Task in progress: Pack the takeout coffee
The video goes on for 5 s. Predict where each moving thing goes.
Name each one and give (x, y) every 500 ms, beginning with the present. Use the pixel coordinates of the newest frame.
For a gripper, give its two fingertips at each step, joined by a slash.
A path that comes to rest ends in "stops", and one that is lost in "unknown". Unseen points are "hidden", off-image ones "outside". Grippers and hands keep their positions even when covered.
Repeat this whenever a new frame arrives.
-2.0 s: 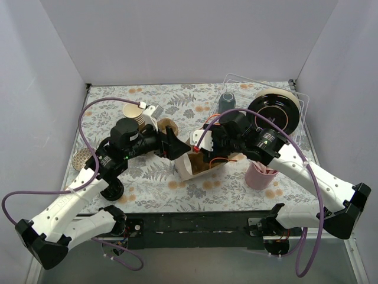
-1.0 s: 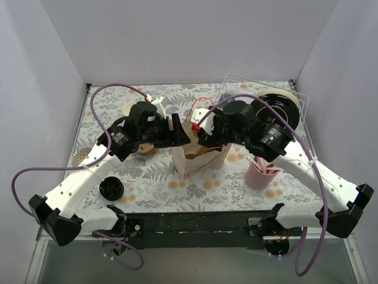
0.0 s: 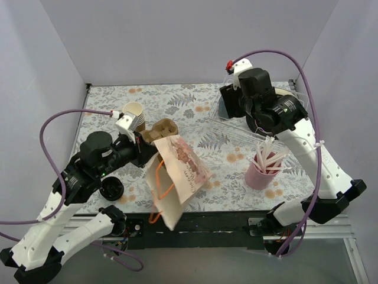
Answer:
paper bag with orange handles: (176, 177) (167, 172) (171, 166) (176, 170) (180, 172) (182, 170) (185, 167) (187, 166) (187, 166) (187, 165) (180, 161)
brown coffee cup with black lid: hidden (224, 143) (230, 146) (232, 148) (233, 149) (233, 149) (233, 149) (233, 149) (233, 149) (233, 149) hidden
brown pulp cup carrier: hidden (172, 172) (174, 168) (177, 176) (179, 181) (180, 177) (181, 175) (182, 175) (182, 175) (182, 175) hidden
robot's left gripper: (159, 147)/(160, 147) (163, 140)/(164, 141) (171, 132)/(172, 132) (171, 140)/(172, 139) (173, 141)/(174, 141) (178, 138)/(180, 138) (175, 130)/(187, 130) (160, 117)/(180, 114) (155, 141)/(173, 137) (162, 145)/(171, 143) (181, 127)/(182, 127)
robot's right gripper: (228, 106)/(246, 98) (219, 139)/(235, 132) (223, 144)/(238, 137) (225, 146)/(240, 140) (225, 148)/(240, 142) (224, 149)/(240, 142) (219, 126)/(237, 118) (206, 119)/(220, 109) (197, 145)/(209, 137) (204, 162)/(213, 157) (205, 164)/(205, 164)

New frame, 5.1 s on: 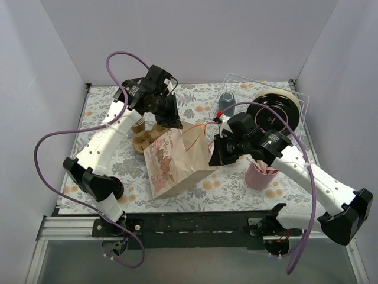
paper bag with orange handles: (179, 160) (191, 144) (198, 143) (196, 151) (195, 148) (197, 153) (199, 149) (195, 140) (194, 141) (194, 141) (189, 144)
brown pulp cup carrier: hidden hidden (194, 151) (192, 157) (193, 154) (194, 160) (197, 156) (196, 146) stops
robot's left gripper: (181, 127)/(182, 127) (183, 125)/(183, 125) (183, 117)/(183, 116) (175, 139)/(176, 139) (153, 115)/(171, 116) (157, 120)/(174, 125) (157, 123)/(173, 126) (157, 129)/(173, 128) (162, 123)/(175, 125) (169, 129)/(174, 130) (166, 132)/(167, 132)
robot's right gripper: (210, 163)/(210, 163) (218, 149)/(218, 149) (222, 137)/(222, 137) (225, 147)/(225, 147) (216, 136)/(216, 136) (217, 141)/(217, 141) (222, 131)/(222, 131) (218, 128)/(218, 128) (217, 128)/(217, 128) (216, 126)/(216, 126) (209, 131)/(217, 121)

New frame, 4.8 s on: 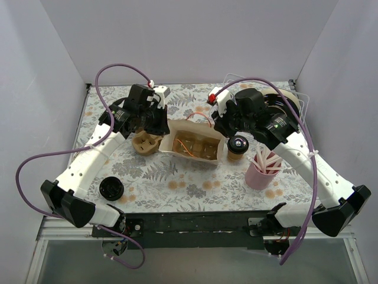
paper bag with orange handles: (193, 141) (180, 149) (177, 151) (183, 151) (192, 153) (192, 152) (191, 151) (191, 149) (192, 146) stops
brown pulp cup carrier: (196, 147) hidden hidden (186, 154) (191, 161) hidden hidden (190, 159) stops
robot's left gripper: (169, 132)/(170, 132) (160, 129)/(161, 129) (163, 126)/(164, 126) (170, 125)/(171, 125) (170, 133)/(176, 132) (159, 132)/(171, 131) (163, 140)/(165, 140) (164, 135)/(165, 135) (166, 132)/(167, 132) stops
robot's right gripper: (213, 128)/(216, 124) (222, 133)/(236, 117) (222, 117)/(240, 109) (226, 132)/(242, 127) (227, 138)/(243, 134) (228, 137)/(243, 133) (226, 140)/(241, 135) (227, 144)/(245, 138) (229, 144)/(246, 138) stops

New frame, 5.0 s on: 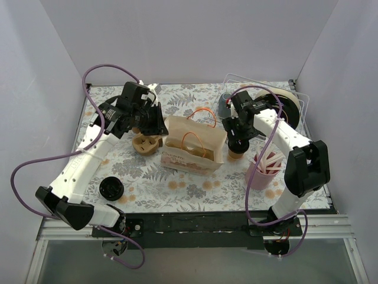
paper bag with orange handles: (194, 146) (194, 146) (196, 145) (195, 143) (195, 139) (197, 135) (200, 141) (204, 143) (207, 147) stops
brown coffee cup with black lid: (237, 148) (237, 116) (231, 112) (224, 126) (214, 132) (209, 130) hidden hidden hidden hidden hidden
brown pulp cup carrier: (191, 156) (192, 157) (194, 155) (193, 149) (193, 144) (196, 140) (198, 145) (201, 146) (203, 147) stops
robot's left gripper: (167, 133)/(168, 133) (167, 137)/(168, 137) (170, 133)/(170, 133) (173, 130)/(174, 130) (173, 129)/(174, 129) (177, 133)/(177, 134) (179, 135)/(179, 136) (184, 137)/(185, 137) (186, 140)/(186, 140) (188, 140)/(188, 141) (188, 144)/(189, 144)
robot's right gripper: (231, 144)/(246, 140) (234, 116)/(250, 111) (239, 119)/(253, 104) (233, 133)/(241, 114) (217, 141)/(225, 123) (213, 136)/(221, 117) (214, 148)/(218, 129) (217, 151)/(219, 132) (219, 161)/(218, 142) (216, 159)/(215, 141) (215, 154)/(214, 137)

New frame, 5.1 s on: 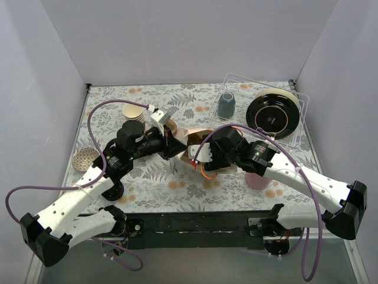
robot's left gripper: (187, 146)/(187, 147) (184, 151)/(184, 151) (183, 153)/(184, 153) (183, 153)/(184, 154) (184, 156)/(184, 156) (183, 156)/(183, 157) stops
robot's right gripper: (215, 156)/(214, 138) (215, 162)/(212, 145) (215, 160)/(213, 143) (213, 157)/(212, 140) (211, 159)/(209, 142) (212, 160)/(210, 143) (210, 159)/(208, 143) (209, 160)/(206, 143) (208, 163)/(205, 146) (209, 162)/(207, 146) (209, 159)/(208, 143)

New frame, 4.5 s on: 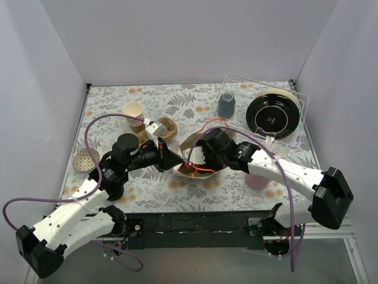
robot's right gripper: (209, 162)/(207, 146) (209, 159)/(208, 143) (209, 158)/(211, 142) (208, 155)/(212, 139) (210, 154)/(215, 139) (205, 152)/(212, 136) (204, 166)/(206, 148) (202, 161)/(204, 144) (203, 155)/(205, 138) (207, 155)/(208, 138) (207, 166)/(204, 149)

